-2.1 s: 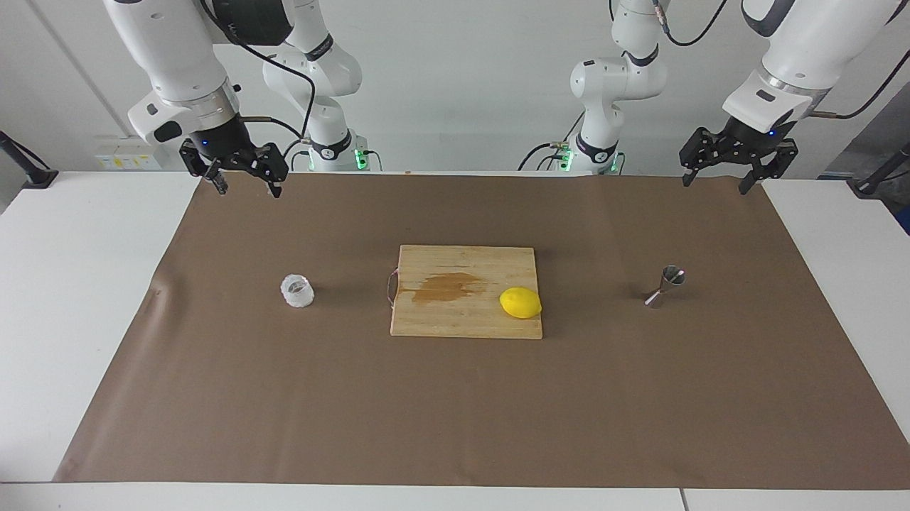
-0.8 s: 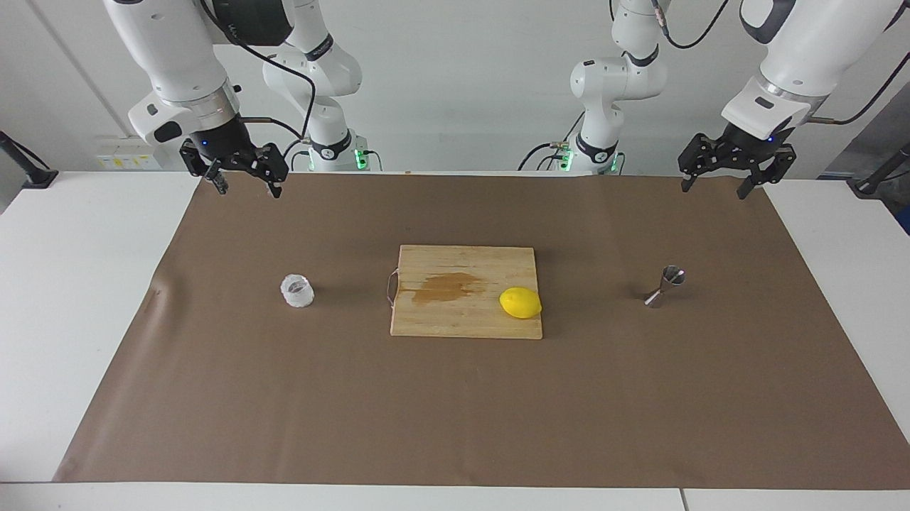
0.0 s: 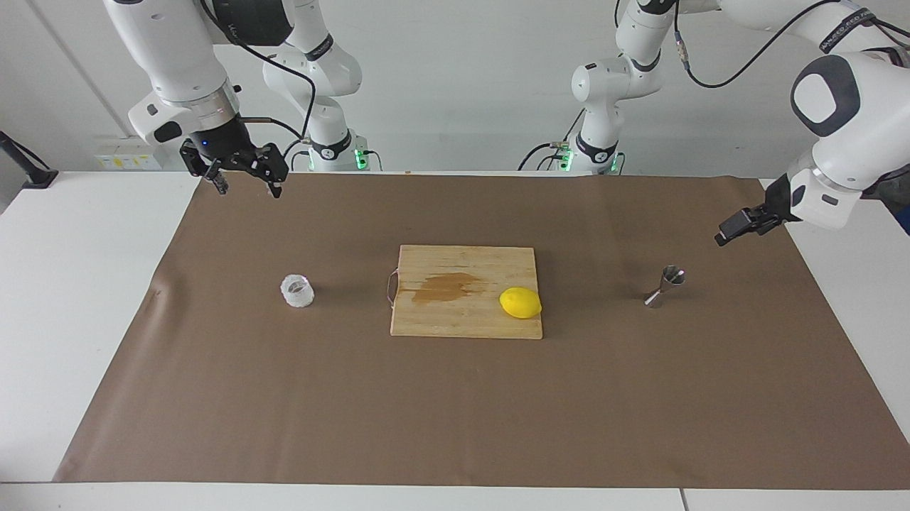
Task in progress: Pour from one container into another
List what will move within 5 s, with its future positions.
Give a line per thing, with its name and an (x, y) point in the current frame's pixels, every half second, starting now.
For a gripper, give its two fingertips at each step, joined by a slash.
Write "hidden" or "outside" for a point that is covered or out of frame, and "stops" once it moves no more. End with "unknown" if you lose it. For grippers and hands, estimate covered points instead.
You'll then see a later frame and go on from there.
robot's left gripper: (722, 241)/(759, 231) (749, 254)/(765, 234) (739, 274)/(732, 243) (727, 287)/(711, 254) (712, 296)/(694, 262) (699, 296)/(681, 262) (692, 298)/(673, 265) (689, 300)/(670, 267) (683, 300)/(663, 267) stops

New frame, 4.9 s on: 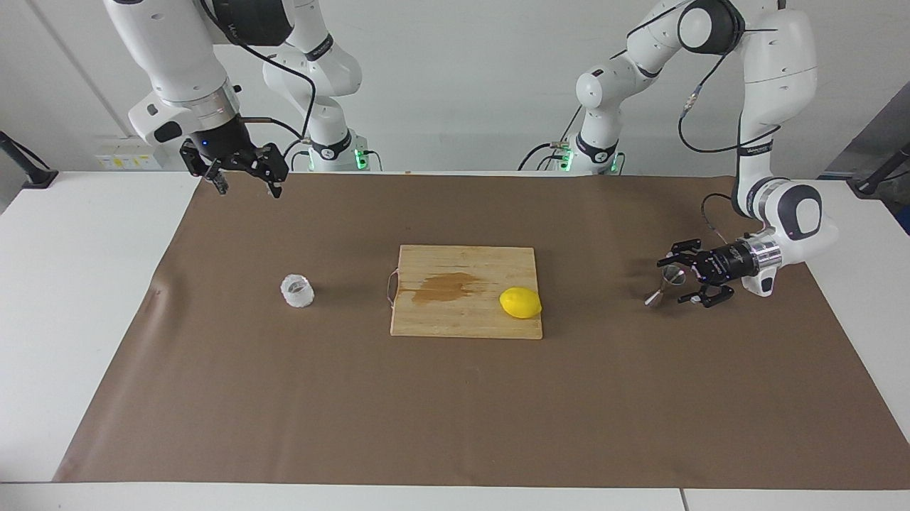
metal jigger: (665, 285) (665, 285) (665, 285) (665, 285) (665, 285) (669, 284) (677, 283) (679, 283) (671, 284) (629, 279) (563, 267)
robot's left gripper: (681, 300)/(661, 267) (679, 300)/(659, 268) (677, 299)/(658, 270) (674, 298)/(658, 272) (672, 296)/(658, 274) (669, 294)/(659, 277) (667, 289)/(664, 285) (666, 290)/(663, 285) (659, 290)/(657, 287) (625, 285)/(623, 281) (550, 276)/(548, 273)

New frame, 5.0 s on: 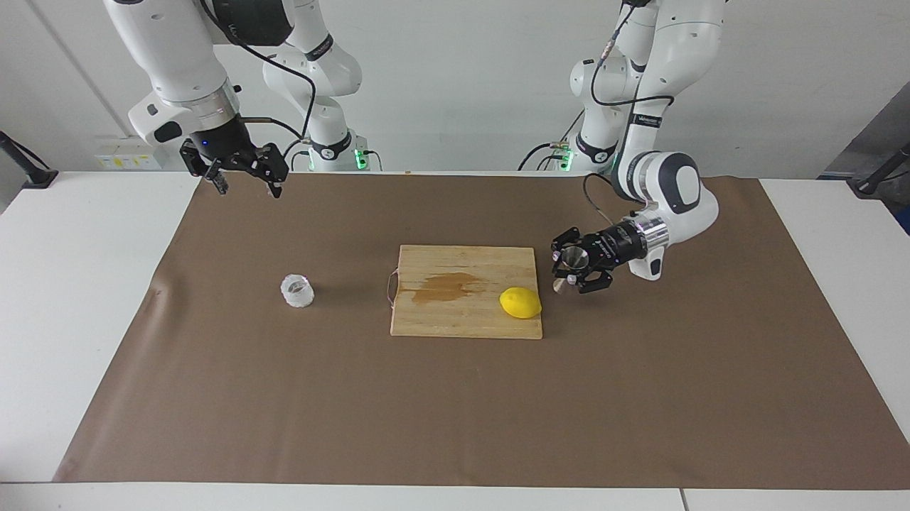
metal jigger: (567, 268) (505, 256) (486, 257) (468, 262) (459, 264) stops
robot's left gripper: (555, 277)/(552, 274) (488, 263)/(486, 259) (472, 267)/(470, 264) (452, 271)/(450, 268) (441, 273)/(439, 270) (441, 275)/(437, 270) (445, 280)/(435, 266) (448, 282)/(436, 266) (454, 286)/(437, 262) (460, 289)/(438, 259) (467, 293)/(445, 265)

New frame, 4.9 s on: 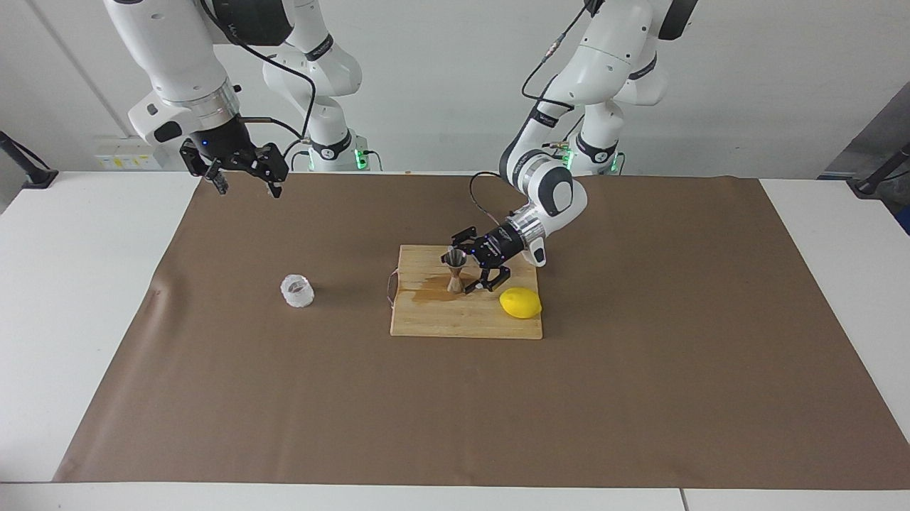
robot's left gripper: (465, 293)/(443, 264) (471, 293)/(449, 264) (483, 293)/(464, 262) (503, 293)/(485, 261) (532, 287)/(520, 254) (595, 282)/(589, 249) (648, 284)/(647, 251) (675, 286)/(687, 259) (695, 277)/(727, 262) (714, 255)/(763, 255) (693, 221)/(743, 225)
robot's right gripper: (227, 191)/(277, 194) (227, 191)/(277, 194) (227, 191)/(278, 194) (228, 193)/(279, 193) (231, 203)/(282, 196) (236, 229)/(279, 206) (242, 253)/(275, 222) (255, 275)/(277, 241) (261, 295)/(280, 262) (272, 302)/(286, 269) (286, 309)/(300, 276)

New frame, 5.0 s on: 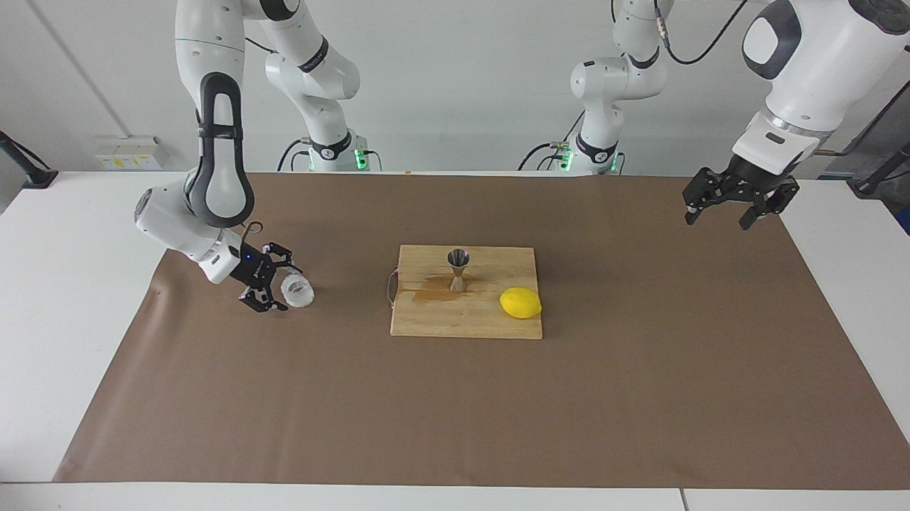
small clear cup: (297, 291) (297, 291) (297, 291) (300, 290) (315, 291) (351, 290) (395, 280) (427, 270) (438, 266) stops
robot's left gripper: (693, 220)/(743, 224) (689, 200)/(742, 205) (699, 187)/(752, 190) stops
robot's right gripper: (287, 309)/(300, 276) (291, 309)/(304, 276) (298, 307)/(308, 281) (302, 304)/(308, 287) (315, 308)/(322, 290) (350, 307)/(357, 288) (390, 300)/(396, 280) (423, 287)/(428, 268) (430, 283)/(435, 266) stops

